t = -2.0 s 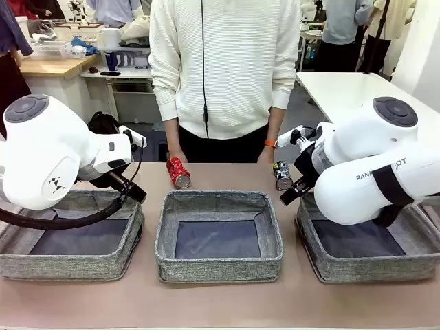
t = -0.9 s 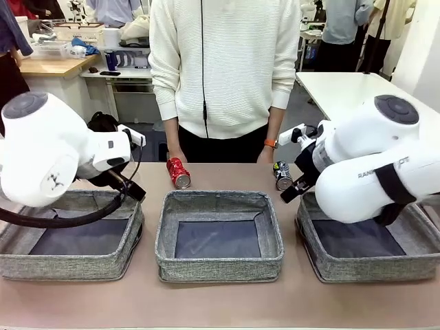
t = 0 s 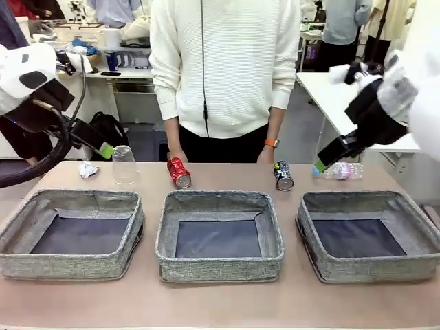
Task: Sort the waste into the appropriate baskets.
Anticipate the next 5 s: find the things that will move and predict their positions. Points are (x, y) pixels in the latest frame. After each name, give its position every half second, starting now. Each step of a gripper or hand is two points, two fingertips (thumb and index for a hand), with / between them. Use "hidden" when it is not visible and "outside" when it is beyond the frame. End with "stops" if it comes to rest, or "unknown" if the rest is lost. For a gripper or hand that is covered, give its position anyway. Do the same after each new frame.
hand on the left: (186, 165)/(179, 173) (185, 165)/(178, 173) (186, 165)/(179, 173) (185, 162)/(180, 169) (177, 145)/(172, 150) (164, 134)/(140, 139) (162, 136)/(137, 141) (163, 137)/(139, 142) stops
robot's left gripper: (106, 152)/(81, 141) (61, 157)/(63, 170) (27, 145)/(34, 175) (27, 146)/(35, 177) (26, 146)/(34, 176) (26, 145)/(34, 176) (26, 145)/(34, 175) (29, 146)/(41, 163) (64, 152)/(68, 145) (66, 151)/(69, 144) (89, 140)/(85, 131)
robot's right gripper: (350, 149)/(319, 162) (351, 175)/(336, 158) (402, 160)/(411, 119) (392, 169)/(396, 128) (397, 169)/(401, 128) stops

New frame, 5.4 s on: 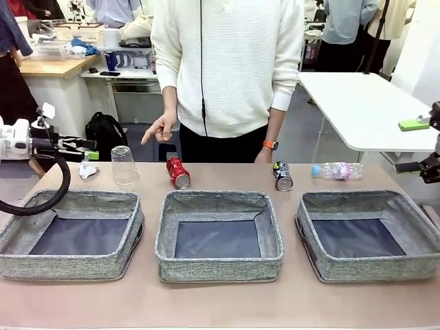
clear plastic cup: (124, 165) (126, 166) (128, 167) (131, 168) (132, 168) (132, 168) (130, 164) (108, 155) (74, 143) (53, 136) (64, 128)
hand on the left: (166, 139)/(142, 144) (167, 139)/(143, 144) (167, 139)/(143, 145) (167, 140)/(144, 146) (167, 140)/(144, 146) (166, 140)/(144, 145) (164, 139)/(142, 145) (164, 146)/(146, 152) (164, 157)/(153, 164) (164, 164)/(157, 172) (168, 164)/(161, 172)
hand on the right: (255, 167)/(259, 175) (255, 167)/(259, 174) (255, 167)/(259, 174) (254, 166)/(258, 174) (254, 166)/(258, 174) (253, 166)/(257, 174) (252, 166)/(256, 173) (249, 165)/(253, 173) (244, 164)/(249, 171) (242, 164)/(247, 171) (247, 164)/(251, 172)
robot's left gripper: (97, 154)/(95, 143) (107, 165)/(107, 153) (119, 171)/(119, 159) (131, 176)/(132, 164) (136, 174)/(136, 165) (138, 173)/(138, 167) (138, 170)/(138, 166) (112, 140)/(112, 139) (64, 126)/(64, 126) (63, 141)/(63, 142) (70, 136)/(69, 138)

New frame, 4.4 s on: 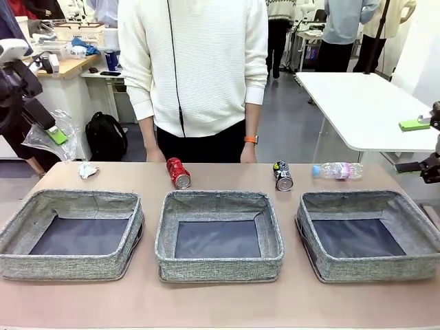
clear plastic cup: (54, 136) (53, 133) (107, 105) (154, 89) (194, 75) (203, 72) (203, 72) (203, 72) (203, 72) (203, 72) (220, 76)
hand on the left: (164, 164)/(157, 172) (165, 164)/(158, 172) (178, 165)/(171, 173) (181, 165)/(174, 173) (183, 165)/(176, 173) (183, 165)/(176, 173) (182, 165)/(175, 173) (182, 165)/(175, 173) (184, 165)/(177, 173) (186, 165)/(179, 173) (188, 166)/(181, 174)
hand on the right: (241, 164)/(246, 171) (245, 164)/(250, 172) (254, 165)/(258, 173) (255, 165)/(259, 173) (256, 166)/(260, 173) (256, 166)/(260, 173) (254, 166)/(258, 173) (257, 148)/(264, 154) (286, 145)/(306, 154) (314, 153)/(343, 166) (314, 155)/(342, 168)
robot's left gripper: (64, 143)/(64, 144) (65, 138)/(64, 139) (115, 109)/(111, 112) (187, 99)/(179, 102) (211, 82)/(203, 84) (219, 80)/(211, 82) stops

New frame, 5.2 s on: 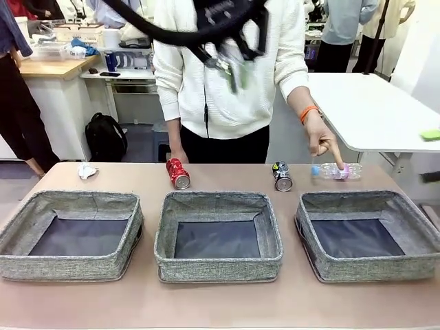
clear plastic cup: (232, 79) (337, 180) (358, 211) (358, 223) (365, 229) (381, 216) (374, 215) stops
hand on the left: (188, 166)/(181, 174) (188, 166)/(181, 174) (187, 166)/(180, 174) (186, 166)/(179, 173) (185, 166)/(179, 173) (184, 165)/(178, 173) (178, 165)/(171, 172) (169, 164)/(162, 172) (168, 164)/(161, 172) (167, 164)/(160, 172) (175, 165)/(168, 172)
hand on the right: (313, 155)/(342, 169) (315, 155)/(342, 169) (315, 154)/(342, 168) (316, 153)/(342, 167) (316, 152)/(342, 165) (310, 148)/(333, 157) (283, 151)/(297, 155) (255, 163)/(260, 170) (251, 164)/(255, 171) stops
robot's left gripper: (244, 89)/(236, 92) (360, 182)/(351, 184) (366, 187)/(359, 188) (388, 190)/(356, 194) (393, 184)/(350, 191) (394, 182)/(349, 189) (350, 132)/(303, 144) (209, 113)/(175, 140) (136, 92)/(117, 135) (69, 106)/(66, 156) (87, 96)/(79, 145)
robot's right gripper: (420, 178)/(422, 137) outside outside outside outside outside outside (393, 172)/(396, 129) (321, 162)/(322, 117) (340, 133)/(345, 86) (329, 140)/(332, 94)

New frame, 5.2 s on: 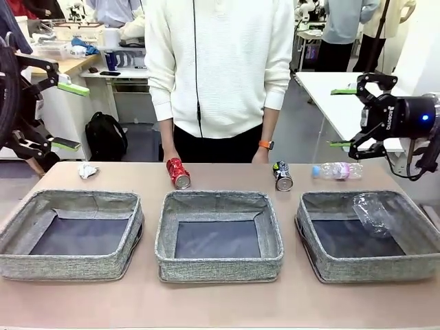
hand on the right: (252, 166)/(256, 173) (254, 163)/(261, 169) (256, 135)/(274, 151) (256, 132)/(278, 152) (256, 129)/(279, 150) (257, 128)/(279, 149) (257, 127)/(279, 147) (257, 126)/(278, 146) stops
robot's right gripper: (329, 140)/(333, 94) (329, 140)/(333, 94) (329, 140)/(333, 94) (329, 140)/(333, 94) (324, 163)/(314, 123) (335, 170)/(309, 146) (321, 177)/(293, 161) (313, 164)/(287, 157) (307, 167)/(281, 164) (300, 173)/(275, 171) (295, 180)/(272, 178)

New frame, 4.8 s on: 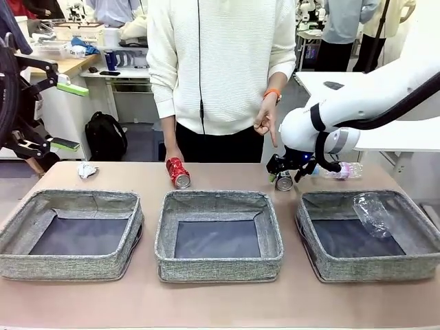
crushed black can: (283, 176) (283, 176) (284, 176) (289, 175) (295, 170) (311, 151) (309, 153) (263, 89) (227, 69) (212, 63) (212, 62)
hand on the left: (182, 165)/(175, 173) (182, 165)/(175, 173) (182, 165)/(175, 173) (182, 165)/(175, 173) (181, 165)/(174, 172) (173, 164)/(166, 172) (166, 164)/(159, 172) (166, 164)/(159, 172) (177, 165)/(170, 173) (190, 166)/(183, 173) (188, 166)/(181, 173)
hand on the right: (255, 126)/(276, 146) (255, 127)/(274, 147) (254, 128)/(273, 148) (254, 128)/(273, 148) (253, 134)/(269, 151) (249, 162)/(255, 166) (247, 164)/(252, 171) (248, 164)/(252, 172) (254, 166)/(259, 174) (263, 167)/(267, 175) (262, 167)/(266, 175)
robot's right gripper: (296, 179)/(273, 177) (286, 180)/(277, 180) (284, 181)/(281, 180) (288, 180)/(277, 179) (303, 179)/(290, 176) (315, 159)/(301, 154) (311, 159)/(297, 154) (271, 104)/(250, 99) (231, 80)/(208, 73) (217, 75)/(193, 66) (216, 75)/(193, 66)

